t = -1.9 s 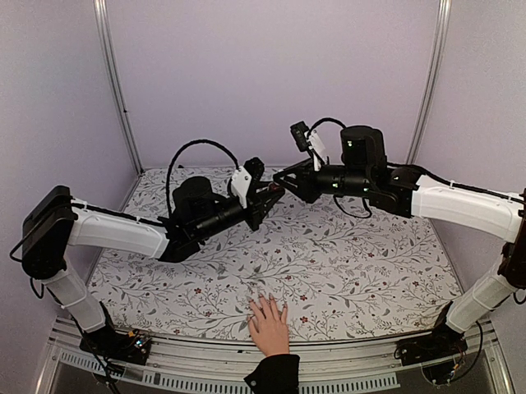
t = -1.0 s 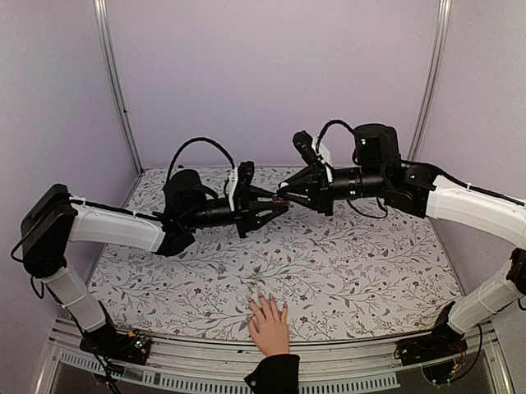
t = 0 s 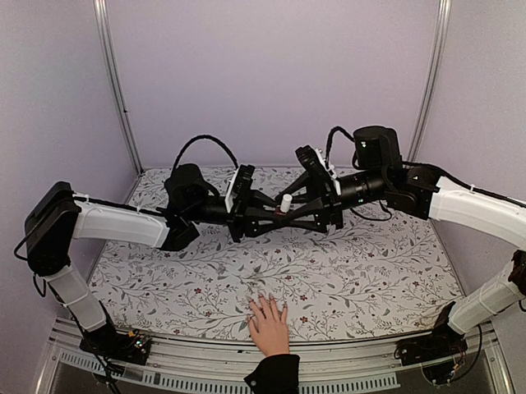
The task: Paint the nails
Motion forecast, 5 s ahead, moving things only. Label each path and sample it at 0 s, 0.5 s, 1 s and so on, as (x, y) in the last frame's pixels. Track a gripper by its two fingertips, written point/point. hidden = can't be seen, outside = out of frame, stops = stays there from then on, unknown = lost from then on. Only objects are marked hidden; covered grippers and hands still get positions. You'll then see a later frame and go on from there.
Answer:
red nail polish bottle: (282, 214) (282, 197) (285, 183) (291, 182) (291, 186) (291, 190) (291, 200) (291, 208) (289, 198) stops
white brush cap: (285, 204) (285, 186) (289, 172) (296, 171) (296, 175) (296, 179) (296, 188) (296, 196) (293, 187) stops
robot's left gripper: (290, 214)/(289, 221) (289, 192)/(291, 197) (290, 184)/(294, 189) (294, 180)/(298, 186) (296, 182)/(300, 187) (297, 192)/(299, 198) (299, 212)/(298, 218) (298, 209)/(297, 215) (295, 198)/(295, 205) stops
robot's right gripper: (282, 221)/(278, 200) (282, 202)/(287, 178) (291, 178)/(301, 165) (291, 175)/(299, 168) (293, 174)/(295, 171) (290, 184)/(292, 181) (292, 202)/(292, 197) (293, 205)/(292, 194) (293, 193)/(298, 176) (294, 179)/(300, 170) (292, 184)/(298, 177)

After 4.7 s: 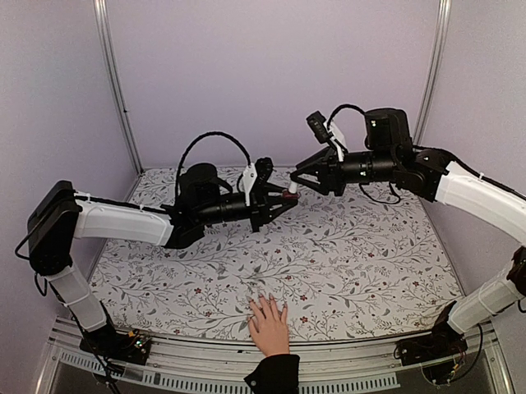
red nail polish bottle: (290, 197) (290, 198) (290, 199) (290, 198) (290, 197) (292, 195) (289, 201) (285, 207) (281, 195) (280, 182) (285, 180)
white brush cap: (293, 186) (294, 188) (294, 189) (295, 188) (295, 187) (297, 184) (293, 190) (289, 196) (284, 184) (282, 171) (288, 168)
robot's left gripper: (293, 195)/(296, 201) (294, 197)/(296, 203) (294, 198)/(296, 204) (294, 197)/(296, 203) (294, 197)/(297, 203) (296, 194)/(298, 200) (295, 204)/(296, 211) (294, 207)/(294, 214) (282, 187)/(285, 193) (280, 179)/(284, 184) (287, 178)/(291, 183)
robot's right gripper: (292, 176)/(298, 168) (293, 186)/(298, 179) (292, 190)/(296, 184) (293, 190)/(295, 187) (293, 189)/(295, 186) (294, 187)/(296, 184) (290, 198)/(291, 193) (287, 208)/(287, 198) (284, 196)/(293, 177) (286, 168)/(297, 159) (284, 169)/(292, 164)

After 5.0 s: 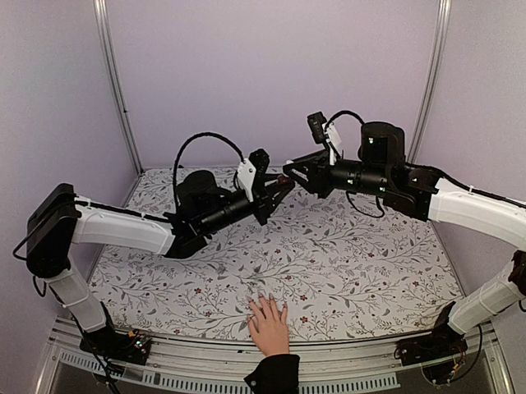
red nail polish bottle: (285, 181) (286, 187) (286, 193) (285, 207) (286, 204) (282, 190) (285, 187) (286, 187) (286, 186) (284, 194) (283, 204)
white brush cap: (288, 168) (288, 174) (288, 180) (289, 193) (289, 192) (286, 178) (290, 176) (292, 176) (291, 175) (288, 181) (287, 191)
robot's left gripper: (288, 178)/(292, 183) (291, 179)/(295, 185) (293, 187)/(295, 194) (293, 210)/(291, 218) (294, 204)/(294, 212) (287, 187)/(289, 193) (291, 187)/(295, 193) (288, 183)/(293, 189) (289, 184)/(293, 190) (290, 190)/(292, 196) (291, 207)/(289, 214)
robot's right gripper: (284, 169)/(291, 164) (285, 167)/(288, 165) (283, 175)/(285, 171) (282, 200)/(281, 194) (280, 205)/(278, 187) (280, 182)/(290, 164) (281, 172)/(291, 165) (282, 172)/(289, 167) (283, 172)/(286, 170) (280, 178)/(282, 175) (280, 197)/(280, 191)

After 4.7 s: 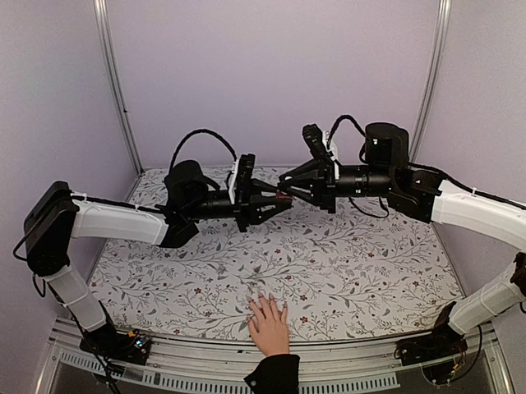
red nail polish bottle: (283, 198) (283, 209) (284, 203) (286, 206) (286, 207) (287, 205) (289, 206) (291, 207) stops
white brush cap: (287, 185) (287, 196) (288, 191) (292, 196) (292, 196) (293, 194) (294, 195) (296, 195) stops
robot's left gripper: (290, 197)/(291, 204) (291, 209)/(289, 216) (292, 201)/(291, 208) (292, 206)/(292, 213) (292, 207)/(292, 214) (295, 205)/(295, 212) stops
robot's right gripper: (279, 186)/(280, 181) (280, 203)/(279, 192) (283, 205)/(282, 184) (289, 199)/(292, 184) (289, 204)/(291, 194) (290, 202)/(291, 195) (291, 202)/(291, 197) (292, 203)/(293, 198) (295, 202)/(296, 197) (293, 204)/(295, 195) (292, 205)/(295, 193)

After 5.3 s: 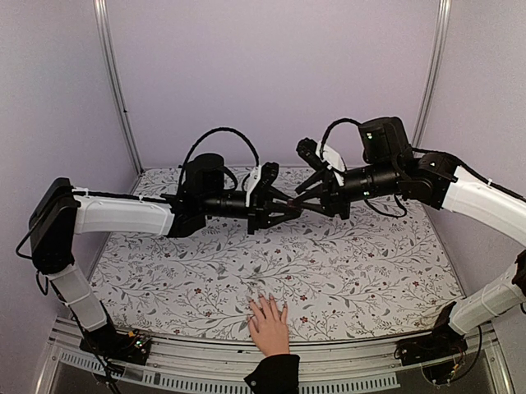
robot's right gripper: (294, 203)/(297, 192) (296, 199)/(299, 191) (296, 202)/(299, 193) (298, 202)/(299, 197) (298, 202)/(299, 197) (299, 201)/(300, 196) (300, 200)/(302, 195) (302, 196)/(304, 191) stops

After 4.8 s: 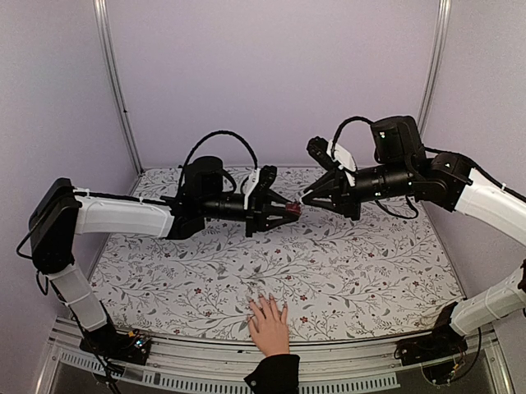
red nail polish bottle: (293, 209) (293, 209) (293, 209) (288, 210) (271, 200) (256, 191) (252, 189) (249, 189) stops
white brush cap: (305, 195) (306, 194) (307, 192) (319, 188) (318, 210) (307, 242) (296, 261) (291, 273) (288, 279) (290, 287) (292, 290)
robot's left gripper: (296, 209)/(296, 216) (296, 209)/(296, 216) (296, 209)/(296, 216) (296, 209)/(296, 215) (273, 200)/(274, 206) (259, 191)/(261, 196) (253, 190)/(256, 194) (251, 189)/(253, 193) stops
robot's right gripper: (304, 199)/(305, 195) (305, 198)/(306, 193) (307, 195)/(309, 190) (318, 184)/(320, 179) (320, 212)/(322, 208) (309, 244)/(310, 241) (295, 264)/(296, 261) (290, 272)/(291, 269) (285, 275)/(286, 273) (290, 286)/(291, 283) (291, 288)/(292, 286)

